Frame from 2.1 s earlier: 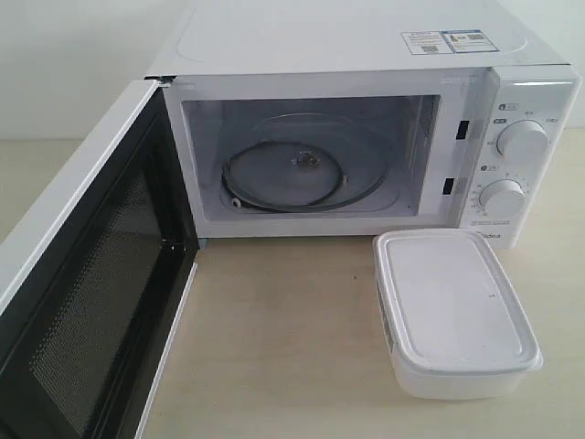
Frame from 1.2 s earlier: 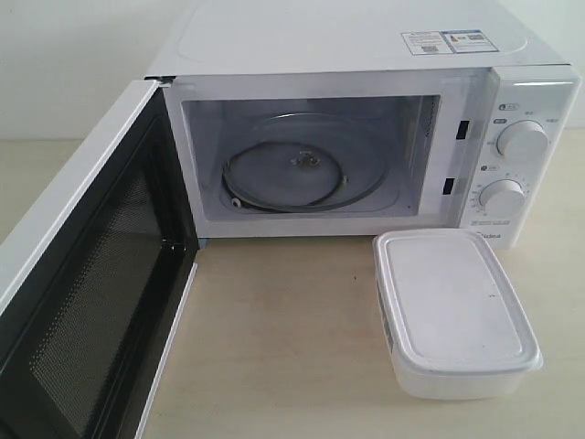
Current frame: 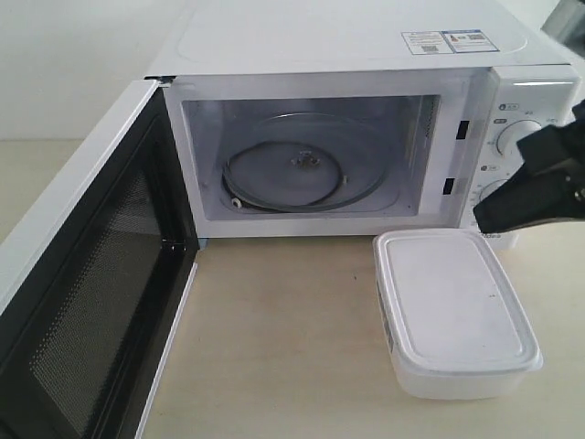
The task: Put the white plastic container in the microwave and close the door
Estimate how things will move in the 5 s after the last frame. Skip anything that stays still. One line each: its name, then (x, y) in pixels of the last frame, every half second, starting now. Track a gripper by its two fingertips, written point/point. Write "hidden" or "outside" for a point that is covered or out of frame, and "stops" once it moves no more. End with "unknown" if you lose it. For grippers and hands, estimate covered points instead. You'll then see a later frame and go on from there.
white plastic container: (455, 314) (455, 314) (455, 314) (455, 314) (455, 314) (454, 314) (452, 314) (443, 307) (426, 295) (409, 284) (374, 311)
robot's right gripper: (478, 214)/(478, 214) (518, 177)/(518, 177) (500, 227)/(501, 227) (540, 248)/(540, 249) (521, 272)/(549, 291) (495, 272)/(528, 297) (472, 278)/(503, 300) (480, 283)/(488, 289) (474, 269)/(480, 273) (471, 254)/(477, 258) (446, 271)/(453, 273)

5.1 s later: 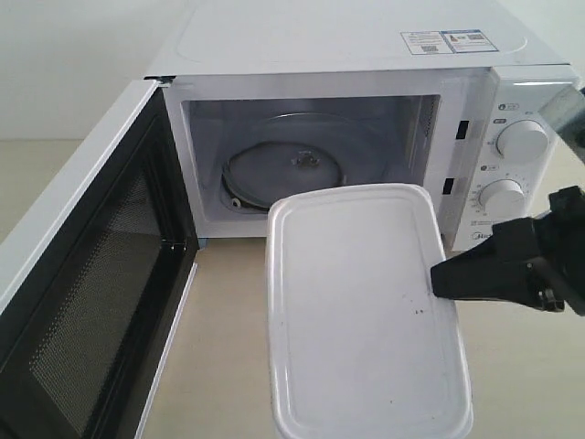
white plastic container: (367, 316) (346, 348) (331, 339) (323, 306) (335, 245) (342, 217) (314, 194) (307, 170) (298, 158) (300, 155) (306, 155)
robot's right gripper: (433, 279)/(440, 280) (416, 310)/(423, 312) (401, 325)/(408, 325) (382, 303)/(392, 306) (395, 248)/(401, 255) (403, 252)/(407, 259) (348, 212)/(351, 220) (334, 192)/(337, 200) (321, 173)/(324, 180) (327, 163)/(330, 172) (319, 149)/(329, 172)

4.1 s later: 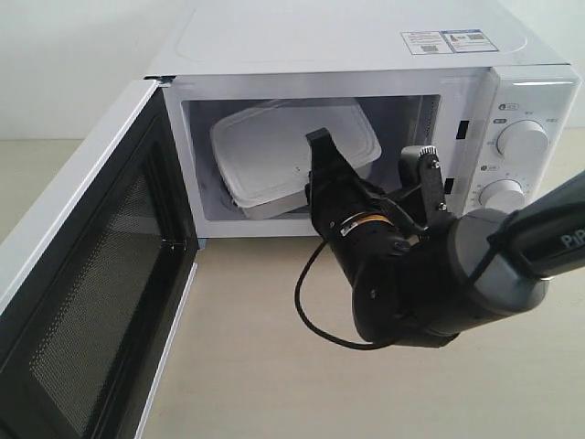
white plastic container: (295, 155) (301, 155) (307, 155) (313, 155) (313, 155) (312, 153) (310, 148) stops
robot's right gripper: (317, 172)/(320, 179) (324, 155)/(331, 173) (311, 150)/(321, 173) (299, 188)/(304, 189) (280, 175)/(280, 175) (286, 172)/(287, 172) (291, 164)/(291, 164) (306, 185)/(307, 185) (316, 262)/(316, 262) (317, 325)/(317, 325) (443, 149)/(443, 149)

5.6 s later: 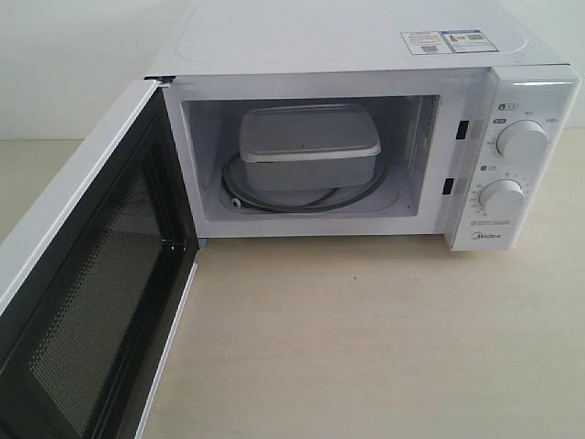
robot's left gripper: outside outside outside outside outside outside outside outside outside outside (31, 258)/(31, 262)

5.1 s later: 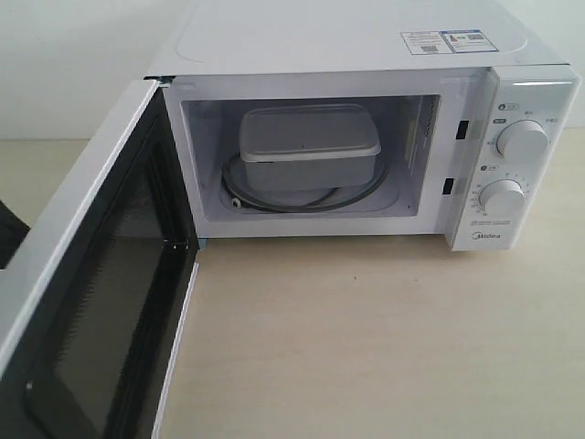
microwave door: (102, 301) (191, 272) (280, 243) (330, 213) (325, 179) stops
robot's left gripper: (51, 258)/(51, 262) (185, 191)/(186, 195) (237, 179)/(238, 183) (250, 152)/(252, 155) (259, 119)/(261, 121) (271, 120)/(272, 122) (248, 97)/(249, 100) (207, 106)/(210, 108) (161, 69)/(164, 70) (163, 79)/(165, 80) (162, 80)/(165, 82)

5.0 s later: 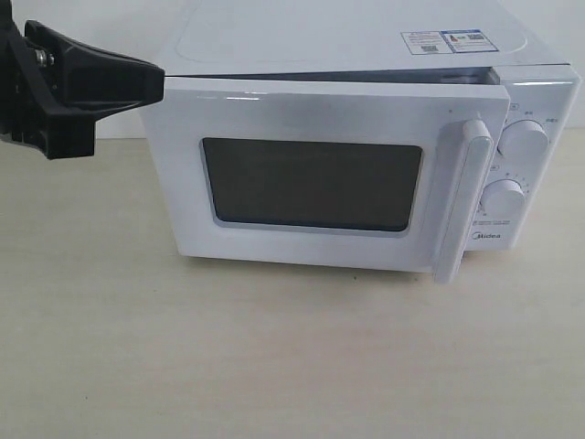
microwave door: (326, 175) (326, 175) (326, 175) (326, 175) (326, 175) (326, 175) (326, 174) (324, 171) (321, 166) stops
robot's right gripper: outside outside outside outside (432, 138)/(433, 138) (401, 141)/(401, 141) (415, 123)/(415, 123) (424, 108)/(424, 108) (410, 107)/(410, 107) (409, 109)/(410, 109) (404, 121)/(404, 121)

